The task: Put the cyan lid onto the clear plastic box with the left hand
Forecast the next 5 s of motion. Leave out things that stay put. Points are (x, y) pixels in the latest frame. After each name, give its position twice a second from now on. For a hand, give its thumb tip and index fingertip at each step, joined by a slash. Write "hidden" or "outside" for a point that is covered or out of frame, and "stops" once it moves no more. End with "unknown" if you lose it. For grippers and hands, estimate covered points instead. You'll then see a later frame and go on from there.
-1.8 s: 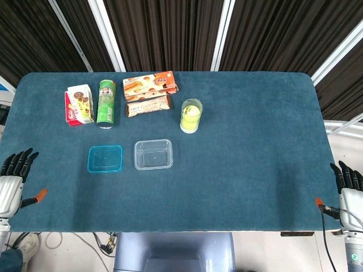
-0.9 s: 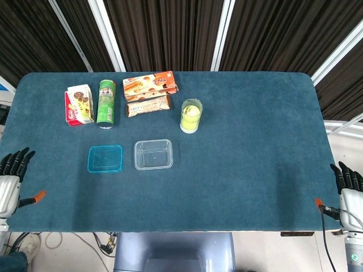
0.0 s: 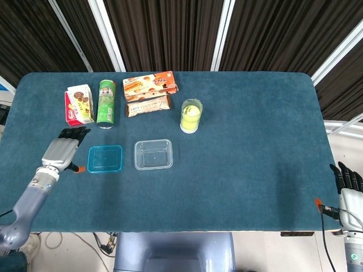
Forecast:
cyan lid: (105, 159) (105, 159) (105, 159) (105, 159) (105, 159) (105, 159) (105, 159) (105, 158) (104, 157) (108, 153) (123, 147)
left robot hand: (85, 168)/(91, 129) (92, 172)/(99, 135) (98, 174)/(105, 139) (102, 175)/(110, 140) (104, 175)/(112, 141) (105, 176)/(113, 142) (105, 175)/(113, 142) (104, 174)/(112, 143) (104, 173)/(111, 141) (107, 170)/(115, 137) (121, 164)/(129, 131)

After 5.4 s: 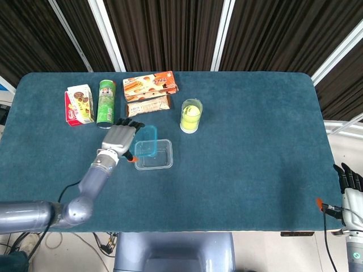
cyan lid: (139, 141) (151, 145) (152, 148) (151, 150) (153, 152) stops
left robot hand: (137, 159)/(145, 125) (152, 163)/(157, 129) (153, 165)/(157, 132) (152, 167)/(156, 135) (152, 169)/(157, 137) stops

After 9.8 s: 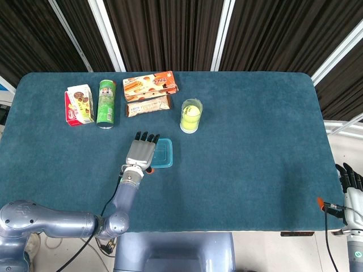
left robot hand: (154, 171)/(159, 134) (153, 172)/(162, 136) (156, 162)/(165, 136) (159, 155)/(163, 144) (159, 151)/(160, 147) (159, 146)/(159, 145) (160, 144)/(160, 143) (164, 145)/(164, 144) (168, 144)/(168, 142) stops

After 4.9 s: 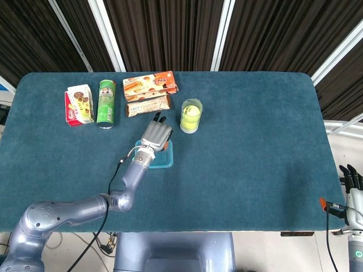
left robot hand: (168, 142)/(168, 141) (169, 143)/(169, 142) (169, 143)/(170, 142) (170, 145)/(171, 143) (173, 154)/(176, 150) (173, 163)/(178, 157) (170, 166)/(174, 159) (167, 166)/(172, 159) (166, 167)/(171, 160) (167, 168)/(171, 162) (168, 169)/(172, 163)

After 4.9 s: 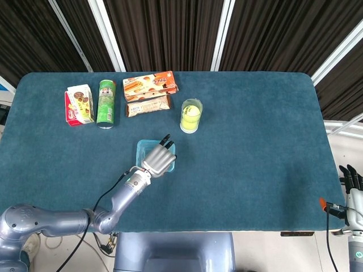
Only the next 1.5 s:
left robot hand: (168, 169)/(172, 163) (168, 169)/(172, 163) (168, 165)/(172, 159) (151, 161)/(159, 143)

